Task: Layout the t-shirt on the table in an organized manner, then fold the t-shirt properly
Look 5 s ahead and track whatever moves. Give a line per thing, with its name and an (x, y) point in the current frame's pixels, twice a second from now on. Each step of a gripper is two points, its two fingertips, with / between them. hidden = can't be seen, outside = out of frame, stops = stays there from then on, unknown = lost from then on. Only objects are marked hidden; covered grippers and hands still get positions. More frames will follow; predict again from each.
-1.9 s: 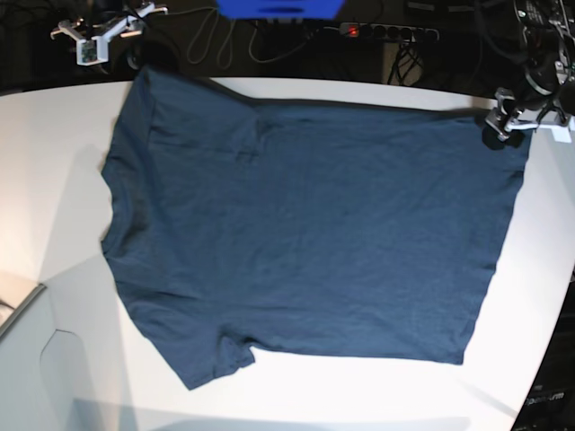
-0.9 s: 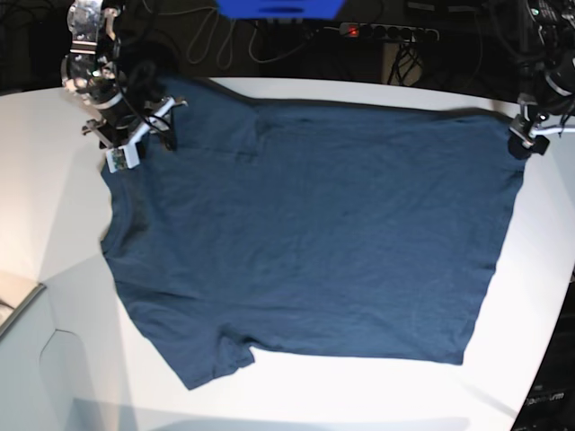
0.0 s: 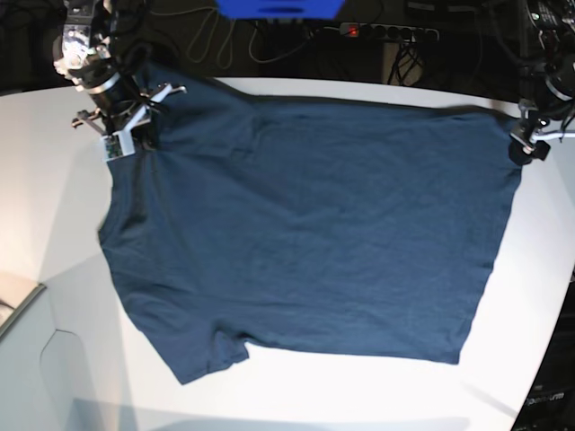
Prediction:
robot's left gripper: (535, 130)/(519, 159) (535, 129)/(519, 159) (535, 129)/(519, 158) (534, 128)/(517, 157) (552, 140)/(537, 172) (552, 142)/(538, 174) (551, 142)/(537, 173) (541, 132)/(526, 163) (518, 150)/(501, 181) (512, 163)/(496, 195) (513, 136)/(492, 164)
robot's right gripper: (156, 147)/(154, 147) (161, 144)/(153, 146) (159, 134)/(158, 134) (161, 117)/(159, 117) (222, 36)/(220, 37) (188, 38)/(183, 42) (153, 89)/(128, 100) (164, 154)/(140, 161) (146, 209)/(125, 212) (105, 223)/(88, 227) (124, 191)/(98, 196)

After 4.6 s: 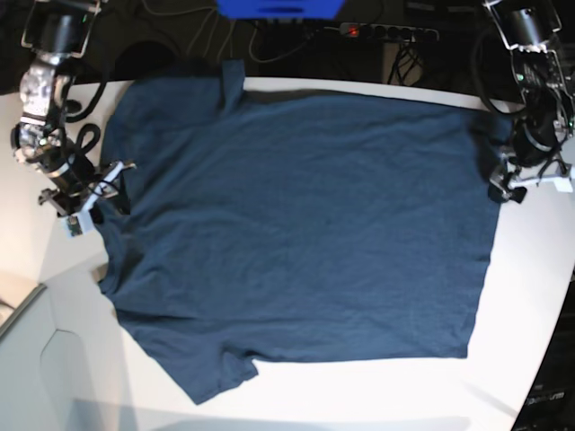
robot's left gripper: (512, 161)/(496, 192) (513, 127)/(492, 155) (524, 117)/(504, 145) (527, 113)/(501, 139) (524, 108)/(499, 134) (520, 114)/(504, 133) (518, 117)/(506, 130) (508, 118)/(496, 130) (499, 123)/(498, 124) stops
robot's right gripper: (128, 214)/(105, 221) (125, 179)/(100, 185) (126, 155)/(101, 161) (125, 155)/(100, 160) (119, 153)/(94, 158) (119, 153)/(94, 158) (119, 153)/(94, 158) (121, 132)/(96, 137) (121, 131)/(96, 136) (132, 109)/(103, 115) (145, 94)/(116, 98)

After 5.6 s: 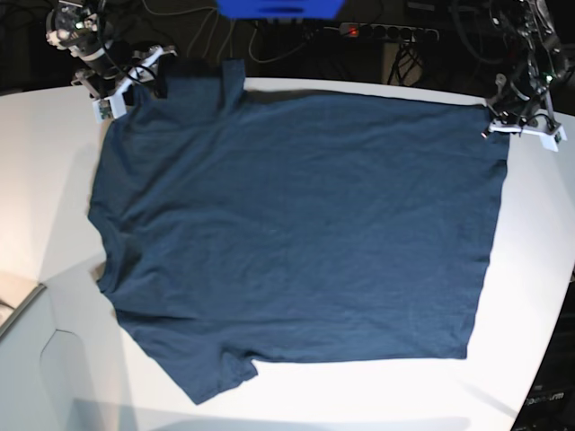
dark blue t-shirt: (289, 224) (290, 217) (292, 215) (291, 230) (288, 253) (290, 260) stops
robot's left gripper: (499, 124)/(498, 125) (511, 118)/(510, 119) (527, 128)/(526, 129) (534, 149)/(533, 150) (541, 211)/(540, 212) (528, 215)/(527, 216) (525, 222)/(524, 224) (520, 229)/(519, 230) (529, 218)/(512, 243) (524, 174)/(506, 199) (513, 188)/(501, 201)
robot's right gripper: (163, 91)/(139, 97) (144, 88)/(142, 88) (127, 95)/(126, 95) (123, 133)/(121, 134) (124, 192)/(122, 192) (141, 221)/(139, 222) (140, 229)/(138, 229) (159, 234)/(157, 235) (157, 231)/(135, 237) (133, 214)/(109, 219) (126, 205)/(102, 209)

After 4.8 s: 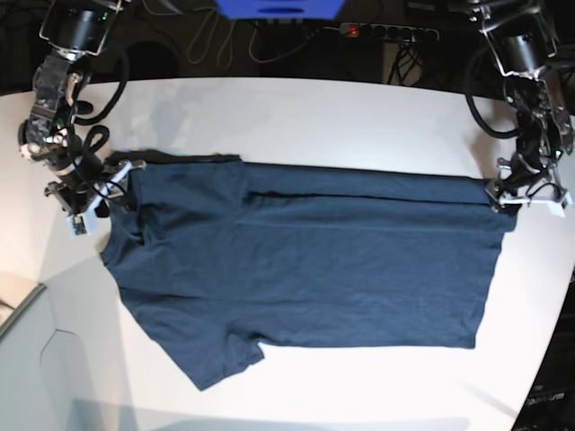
dark blue t-shirt: (291, 260) (291, 260) (291, 260) (291, 260) (291, 258) (291, 257) (291, 257) (293, 265) (295, 272) (295, 272) (291, 246)
robot's left gripper: (519, 183)/(500, 206) (512, 191)/(506, 198) (508, 193)/(507, 194) (508, 193)/(508, 194) (512, 193)/(511, 194) (512, 193)/(511, 193) (521, 199)/(520, 200) (537, 232)/(537, 233) (539, 237)/(538, 238) (537, 227)/(536, 228) (531, 179)/(530, 180)
robot's right gripper: (133, 208)/(109, 213) (103, 202)/(80, 204) (104, 184)/(80, 186) (122, 174)/(98, 177) (128, 160)/(105, 163) (122, 167)/(113, 168) (98, 164)/(95, 165) (77, 220)/(75, 221) (76, 256)/(73, 256) (70, 255)/(68, 256) (94, 169)/(91, 170)

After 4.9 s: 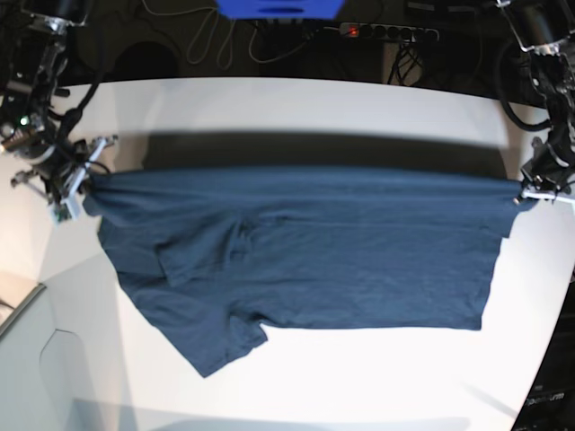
dark blue t-shirt: (289, 252) (296, 219) (296, 201) (297, 194) stops
robot's left gripper: (533, 192)/(533, 193) (525, 150)/(524, 151) (524, 122)/(523, 123) (525, 115)/(524, 115) (525, 115)/(524, 116) (534, 105)/(515, 126) (546, 125)/(525, 146) (556, 213)/(536, 238) (534, 252)/(508, 269) (514, 250)/(487, 262) (514, 251)/(487, 263)
robot's right gripper: (90, 189)/(88, 189) (108, 126)/(105, 127) (103, 109)/(101, 110) (109, 98)/(107, 99) (107, 96)/(99, 98) (110, 97)/(85, 105) (92, 136)/(66, 141) (113, 232)/(88, 236) (153, 270)/(132, 273) (151, 278)/(129, 279) (157, 263)/(136, 263)

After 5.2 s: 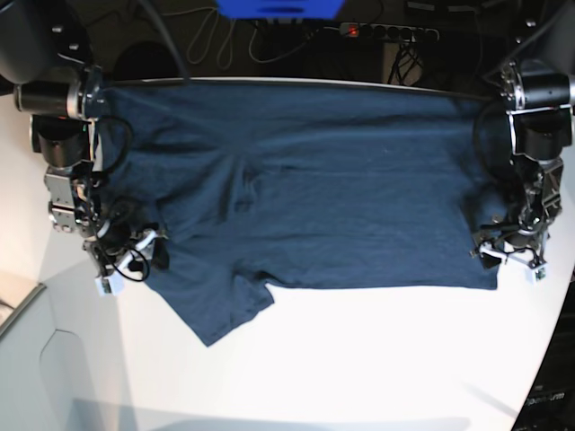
dark blue t-shirt: (297, 194) (297, 194) (298, 194) (298, 193) (298, 190) (298, 188) (298, 172) (294, 160) stops
robot's left gripper: (514, 250)/(487, 263) (515, 249)/(487, 258) (507, 249)/(493, 254) (502, 246)/(501, 246) (500, 251)/(499, 251) (500, 248)/(499, 249) (511, 235)/(510, 236) (510, 195)/(508, 196) (513, 180)/(512, 181) (528, 194)/(511, 203) (529, 219)/(514, 230)
robot's right gripper: (165, 260)/(144, 262) (145, 263)/(141, 263) (144, 263)/(142, 263) (144, 263)/(142, 263) (143, 263)/(141, 263) (124, 260)/(123, 260) (106, 244)/(105, 244) (122, 203)/(120, 203) (131, 185)/(130, 186) (118, 193)/(96, 197) (106, 219)/(83, 221)

